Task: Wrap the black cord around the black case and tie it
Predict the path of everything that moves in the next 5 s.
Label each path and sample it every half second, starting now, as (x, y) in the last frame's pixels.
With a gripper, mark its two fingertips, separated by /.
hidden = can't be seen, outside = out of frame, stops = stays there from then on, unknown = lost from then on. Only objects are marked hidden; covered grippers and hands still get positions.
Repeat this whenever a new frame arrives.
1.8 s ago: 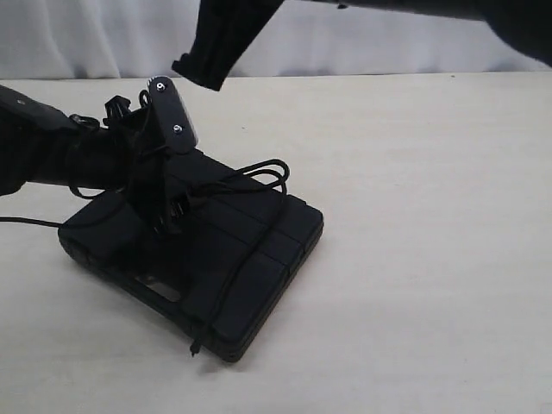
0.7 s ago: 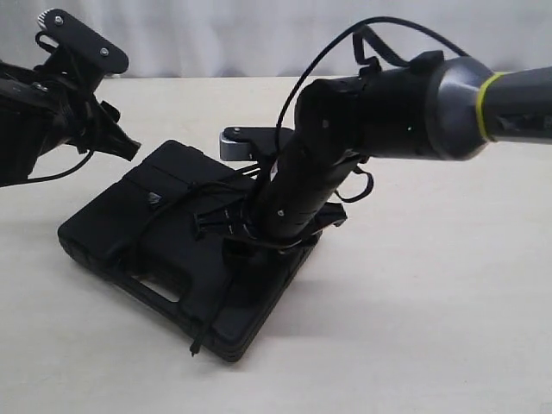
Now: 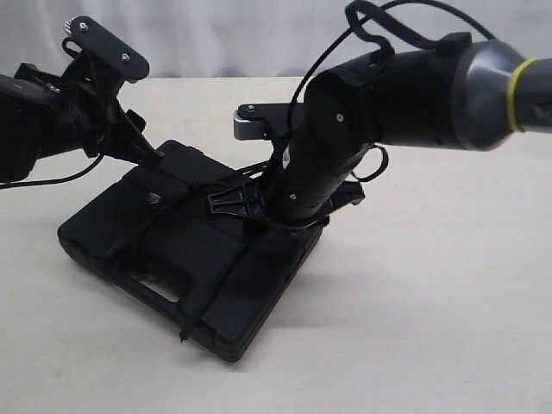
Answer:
black cord: (223, 219) (221, 216) (221, 216) (221, 216) (221, 216) (215, 225) (217, 233) (224, 237) stops
robot's left gripper: (106, 102)/(138, 125) (105, 102)/(138, 125) (185, 152)/(188, 154) (178, 248)/(178, 248) (197, 260)/(197, 260) (194, 264)/(194, 264) (235, 313)/(235, 313) (302, 312)/(302, 312) (277, 217)/(283, 236) (55, 101)/(73, 108) (63, 100)/(81, 104)
robot's right gripper: (247, 238)/(285, 232) (305, 238)/(309, 237) (335, 168)/(338, 167) (395, 185)/(398, 184) (364, 205)/(366, 204) (313, 225)/(315, 224) (308, 230)/(310, 229) (326, 181)/(333, 178) (346, 191)/(378, 181) (266, 349)/(315, 323) (226, 372)/(279, 353)

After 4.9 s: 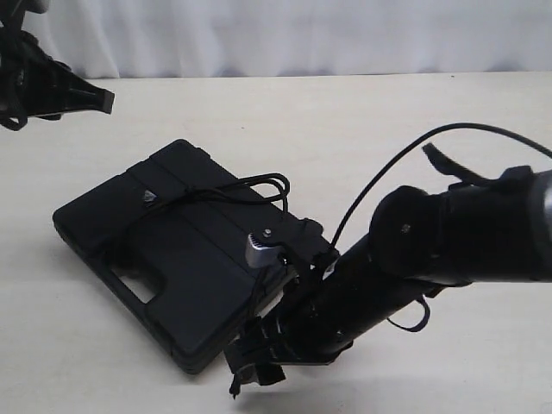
black plastic case: (185, 250) (185, 250) (185, 250) (185, 255) (190, 277) (197, 290) (204, 288) stops
black cord: (224, 237) (230, 230) (236, 223) (258, 187) (278, 208) (291, 215) (296, 208) (311, 211) (336, 222) (342, 233) (347, 244)
robot's left gripper: (61, 100)/(80, 105) (64, 99)/(82, 103) (67, 100)/(85, 104) (111, 133)/(126, 141) (121, 151)/(134, 161) (160, 190)/(168, 202) (166, 199)/(175, 212) (162, 218)/(170, 231) (160, 221)/(169, 234) (168, 198)/(177, 211) outside
robot's right gripper: (237, 379)/(289, 358) (227, 371)/(253, 362) (271, 352)/(275, 349) (352, 169)/(356, 166) (451, 56)/(456, 52) (462, 45)/(468, 41) (431, 47)/(435, 42) (477, 102)/(537, 66) (550, 251)/outside (394, 219)/(422, 213) (332, 230)/(335, 228)

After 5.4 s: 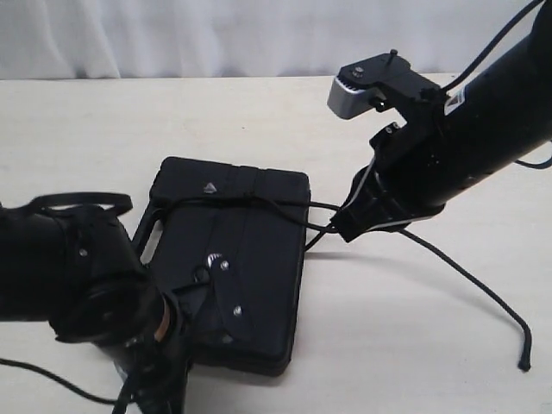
black plastic case: (217, 264) (243, 202) (250, 180) stops
black cord: (349, 237) (364, 199) (373, 177) stops
robot's left gripper: (173, 375)/(173, 375) (226, 253)/(226, 253) (245, 211)/(245, 211) outside outside outside outside outside outside outside outside
robot's right gripper: (337, 230)/(340, 228) (358, 224)/(361, 222) (449, 227)/(452, 226) (419, 122)/(423, 121) outside outside outside outside outside outside outside

